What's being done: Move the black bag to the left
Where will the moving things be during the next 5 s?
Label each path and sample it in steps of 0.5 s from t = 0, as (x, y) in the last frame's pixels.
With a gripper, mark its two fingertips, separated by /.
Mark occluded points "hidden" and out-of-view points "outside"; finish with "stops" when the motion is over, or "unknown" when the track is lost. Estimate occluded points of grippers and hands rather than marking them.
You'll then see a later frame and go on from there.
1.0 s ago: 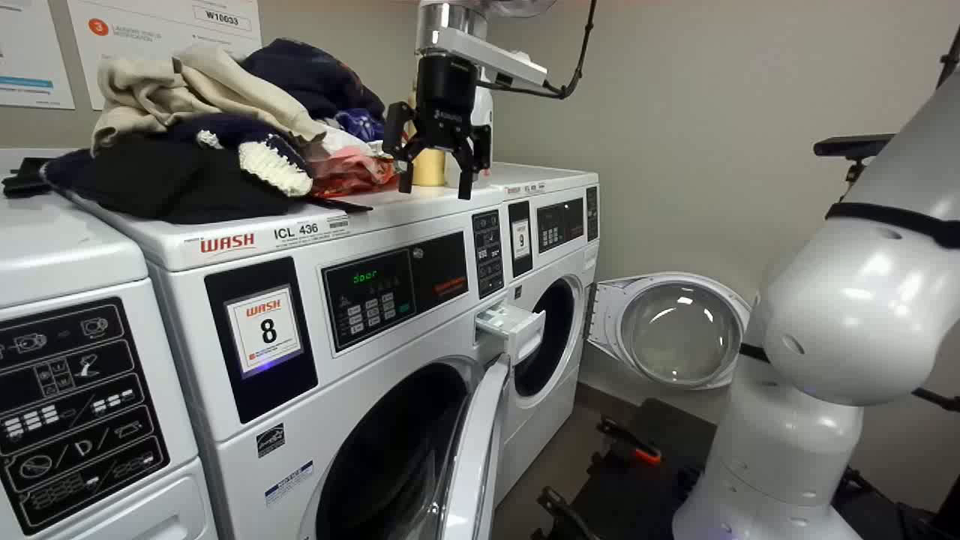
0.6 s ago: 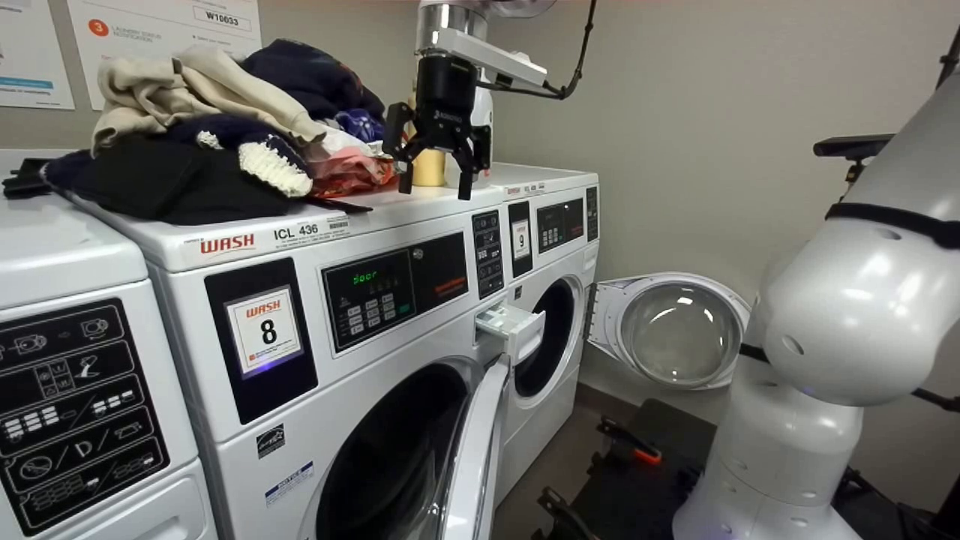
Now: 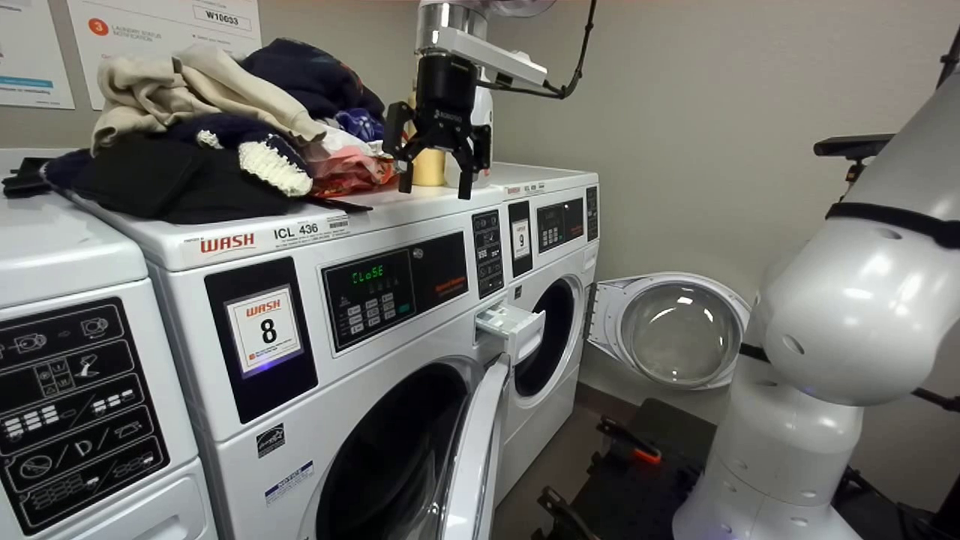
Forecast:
gripper: (460, 199)/(407, 193) (460, 199)/(407, 193) (458, 200)/(405, 194) (415, 193)/(359, 189) (337, 164)/(274, 158) (254, 167)/(180, 159) (201, 148)/(121, 144) (194, 150)/(122, 158) (203, 168)/(142, 181) (190, 175)/(164, 181) (185, 180)/(180, 181)

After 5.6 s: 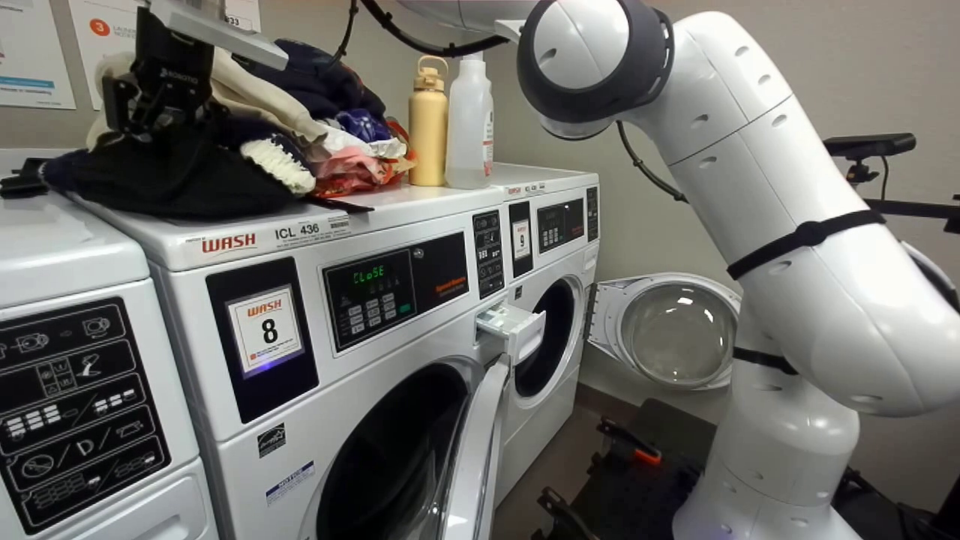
black bag: (162, 175) (135, 157) (109, 139) (93, 112) (80, 84) (66, 57) (40, 60) (13, 121) (14, 198) (21, 228) (21, 228)
navy and cream knit sweater: (209, 159) (202, 159) (196, 159) (188, 157) (181, 155) (173, 153) (161, 153) (139, 162) (137, 174) stops
beige garment: (198, 99) (202, 98) (206, 98) (208, 98) (209, 98) (210, 99) (206, 98) (191, 104) (181, 112) stops
gripper: (170, 165)/(164, 165) (136, 140)/(129, 138) (93, 106)/(84, 103) (54, 66)/(44, 61) (30, 14)/(20, 8) outside outside outside outside outside outside

